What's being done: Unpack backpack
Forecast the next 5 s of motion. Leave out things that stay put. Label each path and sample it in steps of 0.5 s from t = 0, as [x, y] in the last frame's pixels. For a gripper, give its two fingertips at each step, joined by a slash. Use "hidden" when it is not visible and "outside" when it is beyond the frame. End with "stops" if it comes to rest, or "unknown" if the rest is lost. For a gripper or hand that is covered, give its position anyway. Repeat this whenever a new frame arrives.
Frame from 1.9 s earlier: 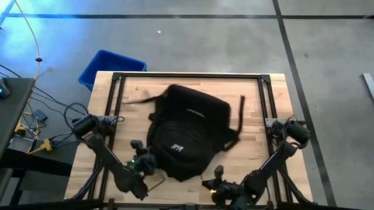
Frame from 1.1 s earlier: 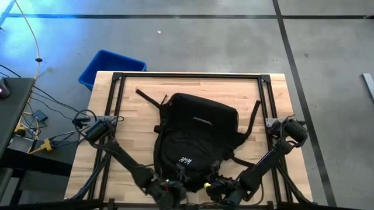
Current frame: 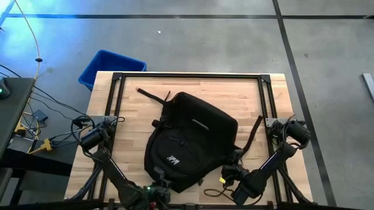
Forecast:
black backpack: [190, 141] [187, 134] [188, 118] [189, 120] [180, 119] [178, 117] [177, 114] [170, 110] [159, 105] stops
robot's left gripper: [176, 181]/[176, 181] [164, 158]/[164, 158] [150, 139]/[152, 141] [163, 151]/[164, 152] [142, 136]/[142, 136] [155, 151]/[155, 151] [139, 118]/[139, 118] [153, 139]/[153, 139] [156, 150]/[156, 150] [158, 153]/[158, 153] [148, 125]/[148, 125]
robot's right gripper: [222, 159]/[222, 159] [215, 172]/[215, 170] [210, 172]/[211, 164] [217, 149]/[220, 143] [228, 140]/[231, 136] [225, 147]/[227, 142] [202, 162]/[202, 156] [213, 139]/[215, 135] [179, 118]/[180, 115] [206, 134]/[205, 132] [225, 130]/[225, 128]

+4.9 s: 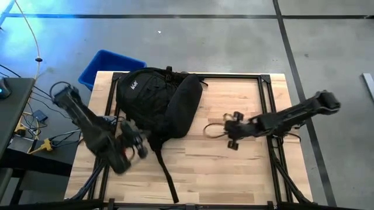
robot's left gripper: [151, 133]/[151, 133] [159, 121]/[159, 121] [152, 120]/[152, 120] [149, 119]/[149, 119] [143, 117]/[143, 117] [146, 108]/[146, 108] [145, 107]/[145, 107] [146, 128]/[146, 128] stops
robot's right gripper: [223, 133]/[223, 131] [224, 124]/[224, 122] [226, 114]/[226, 112] [226, 116]/[226, 115] [233, 125]/[233, 123] [236, 122]/[235, 120] stops

